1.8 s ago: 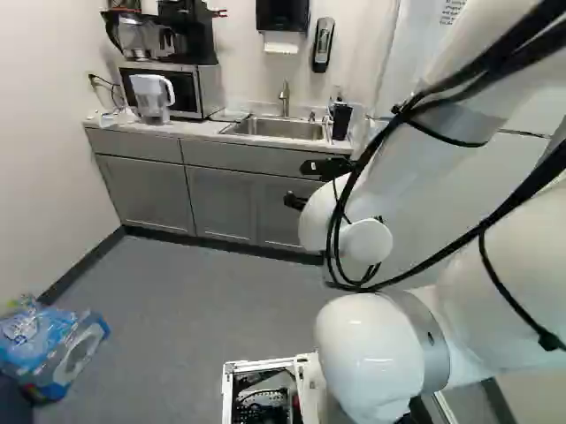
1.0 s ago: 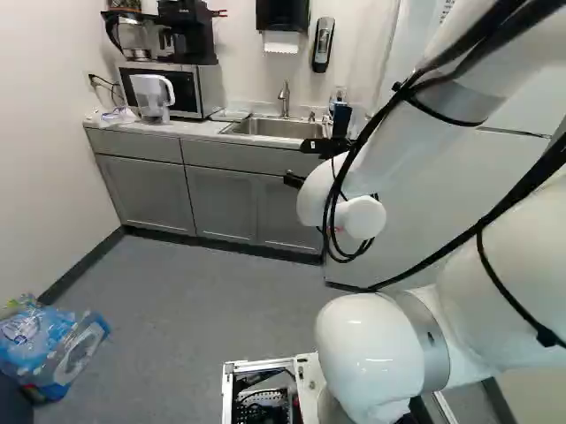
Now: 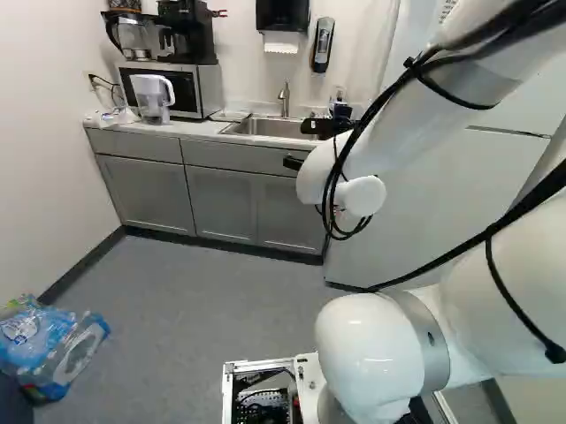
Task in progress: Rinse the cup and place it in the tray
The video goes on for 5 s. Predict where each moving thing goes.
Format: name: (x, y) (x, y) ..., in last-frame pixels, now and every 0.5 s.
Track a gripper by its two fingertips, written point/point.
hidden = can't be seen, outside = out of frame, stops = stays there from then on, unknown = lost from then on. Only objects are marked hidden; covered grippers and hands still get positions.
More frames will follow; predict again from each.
black robot gripper: (288, 157)/(352, 164) (287, 150)/(350, 156) (286, 141)/(349, 147) (284, 132)/(348, 137) (283, 124)/(347, 129) (283, 118)/(347, 121) (283, 113)/(347, 115) (283, 109)/(347, 110) (283, 104)/(347, 104) (283, 98)/(347, 97) (284, 92)/(347, 91)

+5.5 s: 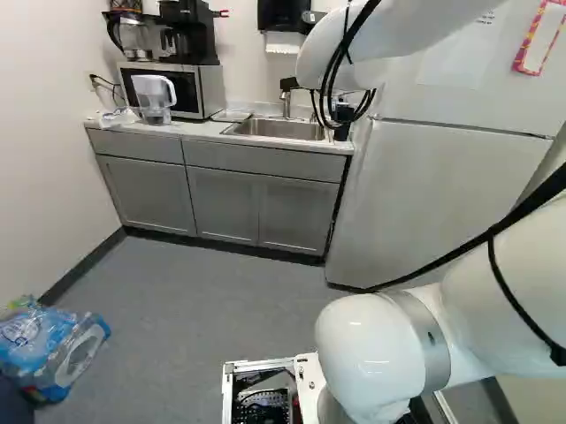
dark blue cup: (343, 123) (347, 125) (353, 127) (361, 129) (367, 131) (361, 131) (357, 132) (363, 134) (372, 136) (367, 137) (364, 137)
metal faucet handle: (287, 88) (289, 89) (292, 89) (297, 90) (298, 91) (287, 91) (277, 91) (277, 91) (280, 92) (270, 91) (262, 91)

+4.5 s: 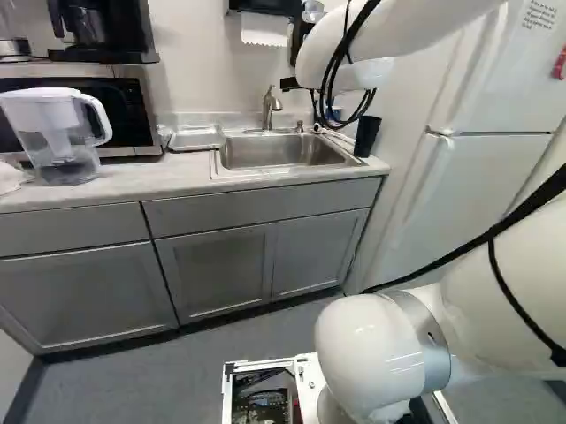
black robot gripper: (284, 86)/(348, 85) (284, 86)/(348, 85) (284, 86)/(348, 85) (284, 86)/(348, 85) (283, 85)/(345, 84) (281, 84)/(340, 83) (278, 83)/(333, 82) (274, 82)/(326, 81) (271, 82)/(319, 81) (269, 82)/(315, 81) (268, 82)/(311, 81)

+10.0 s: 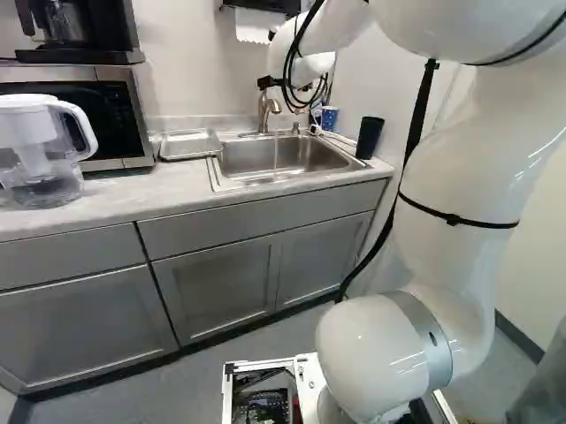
black robot gripper: (261, 86)/(308, 84) (263, 92)/(312, 88) (270, 100)/(321, 93) (277, 108)/(330, 99) (284, 111)/(338, 101) (296, 111)/(350, 101) (307, 114)/(361, 103) (317, 117)/(371, 108) (326, 121)/(380, 112) (333, 119)/(386, 111) (339, 115)/(394, 105)

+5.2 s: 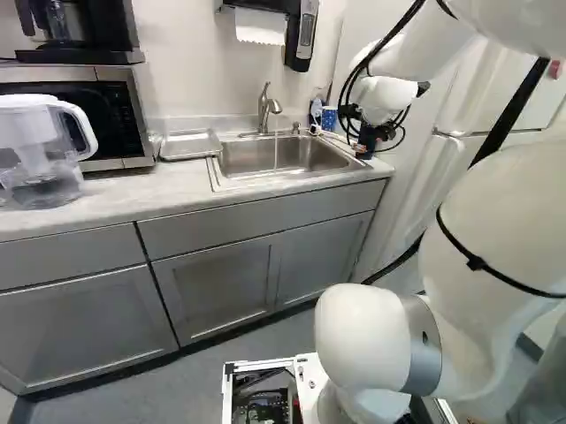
black robot gripper: (342, 114)/(398, 101) (348, 120)/(405, 107) (348, 126)/(404, 113) (346, 131)/(400, 113) (345, 132)/(398, 112) (345, 131)/(397, 112) (346, 130)/(394, 113) (347, 128)/(389, 114) (353, 126)/(384, 118) stops

